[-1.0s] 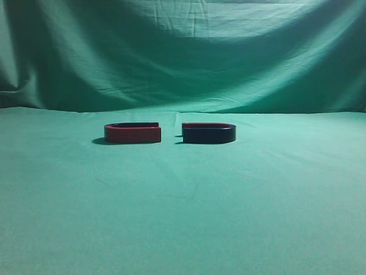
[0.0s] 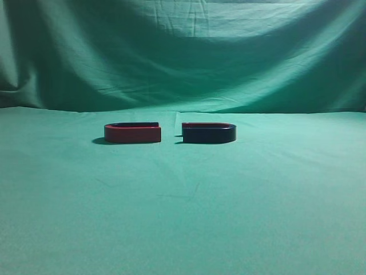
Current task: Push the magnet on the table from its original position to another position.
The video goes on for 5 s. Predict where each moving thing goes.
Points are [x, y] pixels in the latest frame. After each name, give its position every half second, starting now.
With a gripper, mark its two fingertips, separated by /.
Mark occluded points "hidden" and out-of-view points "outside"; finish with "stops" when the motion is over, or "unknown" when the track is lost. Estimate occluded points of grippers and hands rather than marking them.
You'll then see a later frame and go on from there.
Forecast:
horseshoe magnet with dark blue front: [209, 133] [209, 133] [209, 133] [209, 133] [209, 133] [209, 133] [209, 133] [203, 132] [182, 133] stops
robot's right gripper: outside outside outside outside [324, 58]/[324, 58] [252, 118]/[252, 118] [245, 134]/[245, 134] [233, 133]/[233, 133] [212, 129]/[212, 129] [221, 75]/[221, 75] outside

